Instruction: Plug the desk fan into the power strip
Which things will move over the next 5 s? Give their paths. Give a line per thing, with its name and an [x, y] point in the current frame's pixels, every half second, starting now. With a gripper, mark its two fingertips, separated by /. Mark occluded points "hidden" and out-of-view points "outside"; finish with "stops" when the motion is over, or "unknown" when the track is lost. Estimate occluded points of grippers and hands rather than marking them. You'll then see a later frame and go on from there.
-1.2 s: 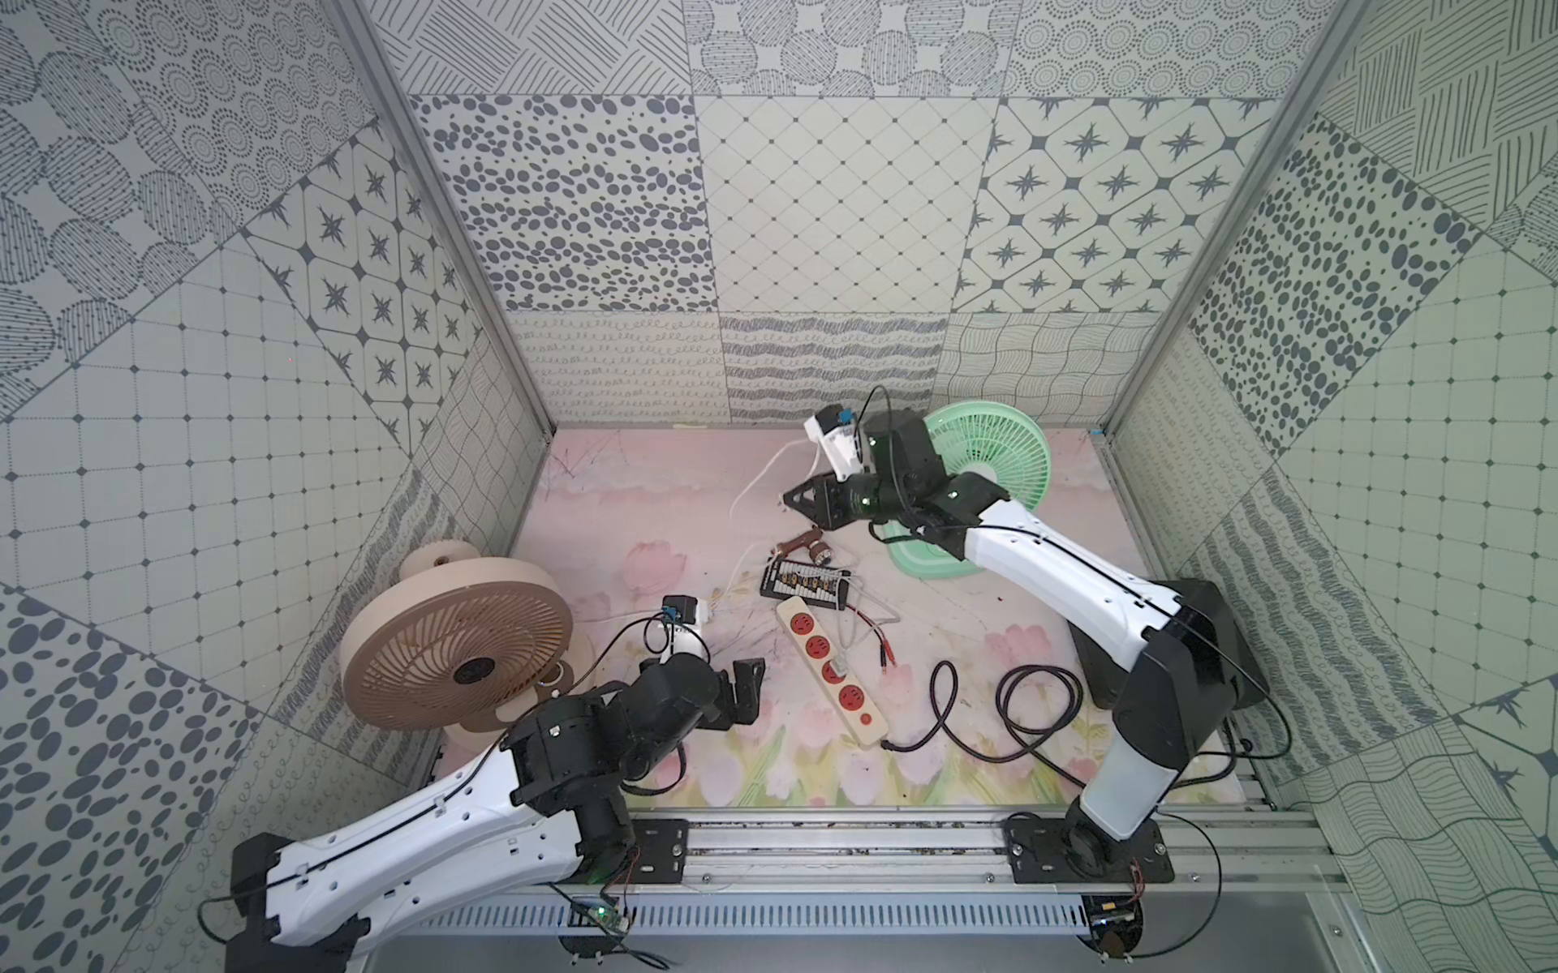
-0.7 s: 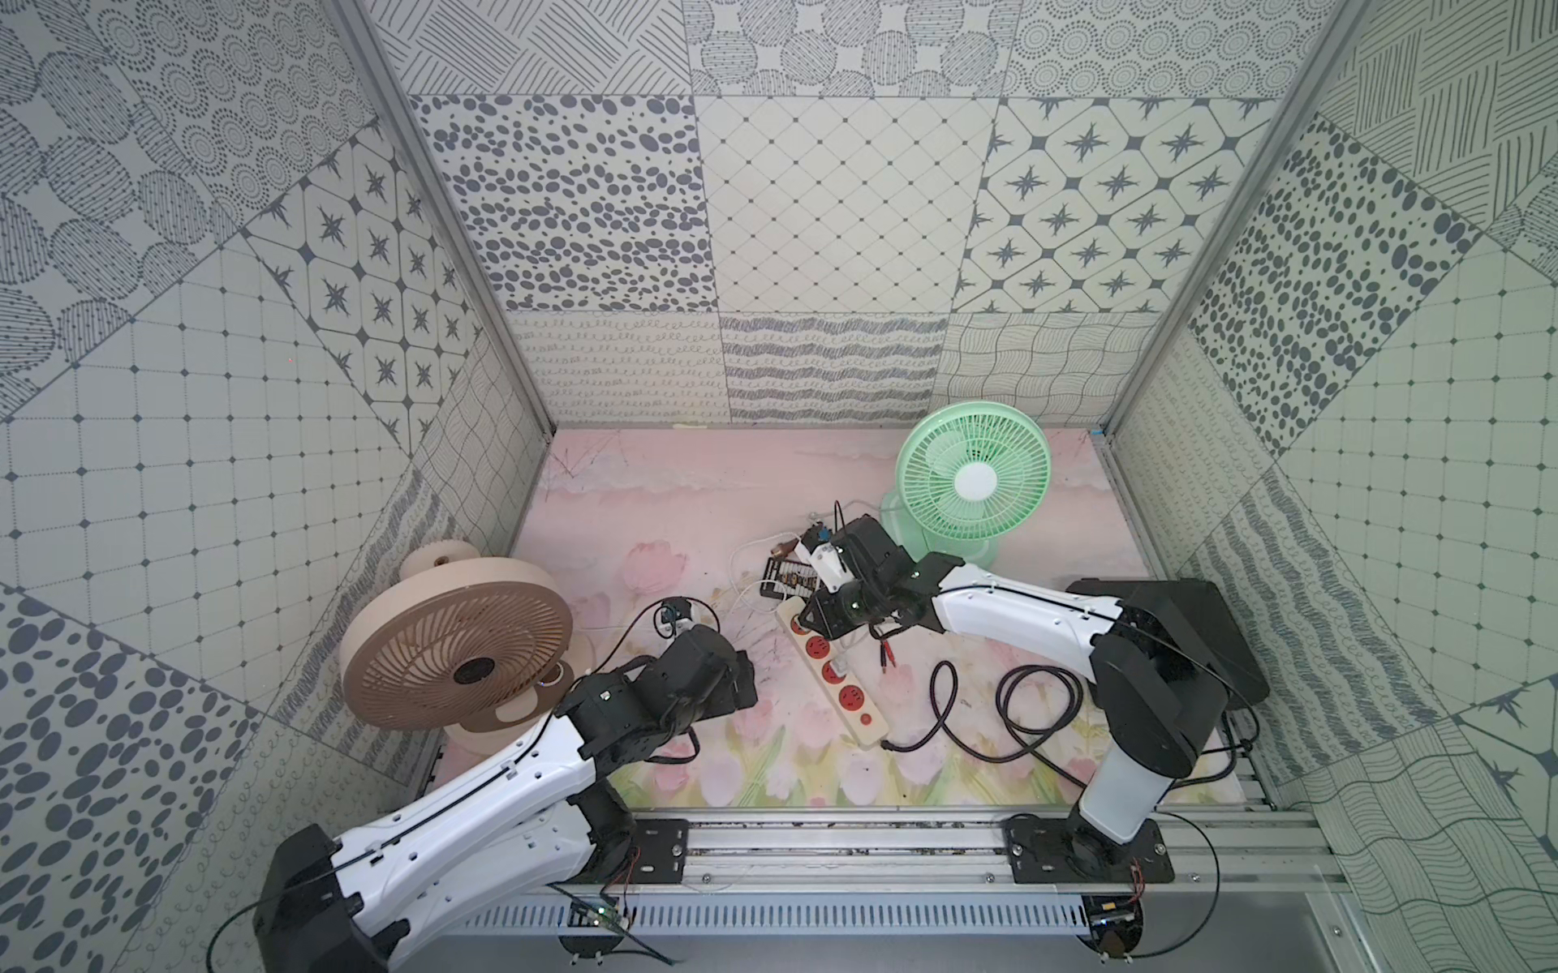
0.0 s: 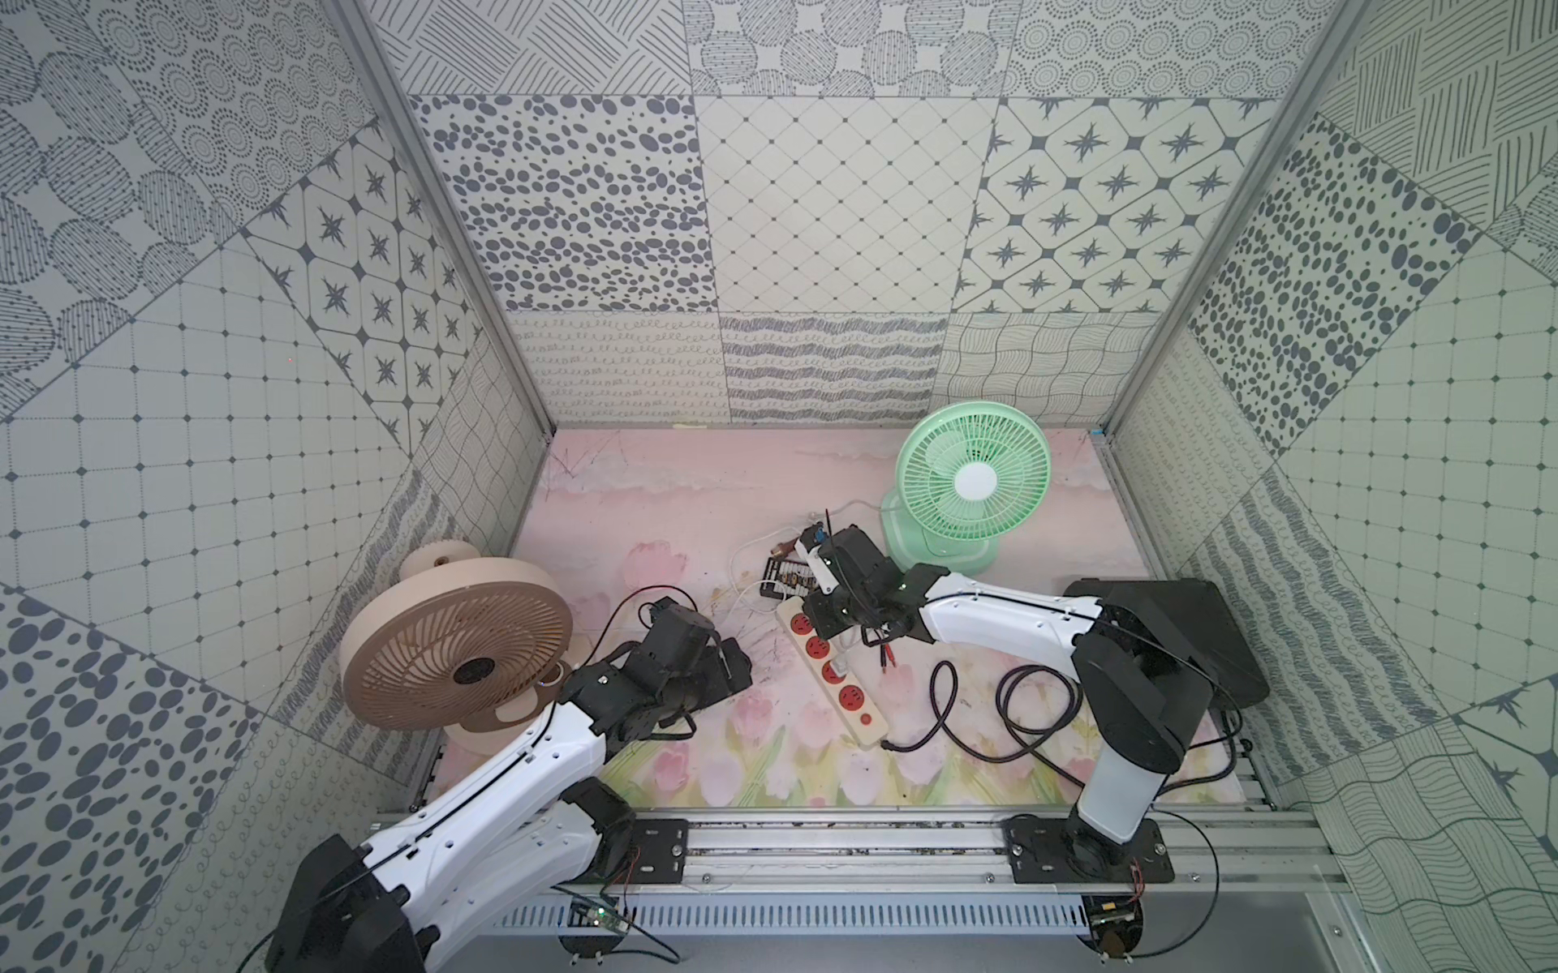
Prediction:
robot's right gripper: [804, 609]/[812, 605] [802, 613]/[811, 608] [802, 615]/[811, 611] [802, 615]/[811, 610] [799, 618]/[808, 612] [799, 618]/[808, 612] [799, 622]/[808, 617] [800, 627]/[809, 622] [799, 625]/[808, 620] [796, 621]/[807, 615] [790, 638]/[817, 623]

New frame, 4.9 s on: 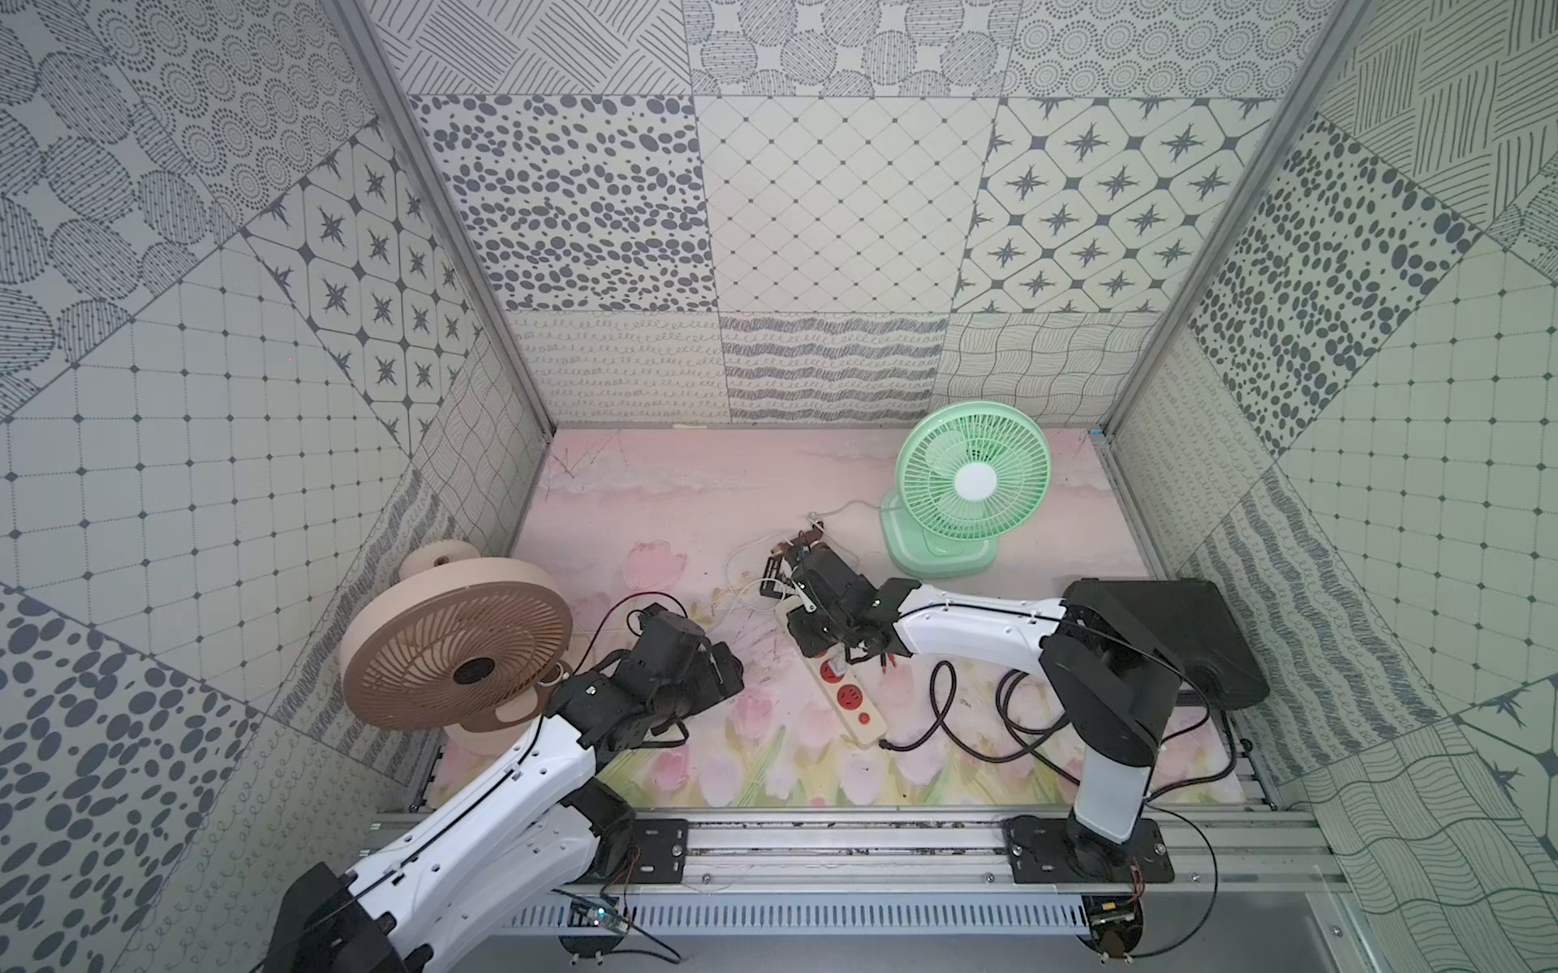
robot's left gripper: [686, 699]/[740, 669] [696, 677]/[748, 647] [698, 658]/[748, 629] [682, 661]/[731, 640] [690, 665]/[746, 644] [693, 614]/[754, 608] [654, 597]/[714, 595] [649, 598]/[707, 599] [632, 580]/[689, 575] stops
robot's right gripper: [788, 630]/[811, 618] [783, 629]/[834, 602] [812, 621]/[863, 591] [877, 631]/[925, 592] [941, 593]/[999, 578] [1019, 565]/[1077, 576] [1049, 577]/[1109, 595] [1055, 575]/[1115, 597] [1043, 567]/[1101, 586] [993, 553]/[1052, 556] [1004, 548]/[1063, 553]

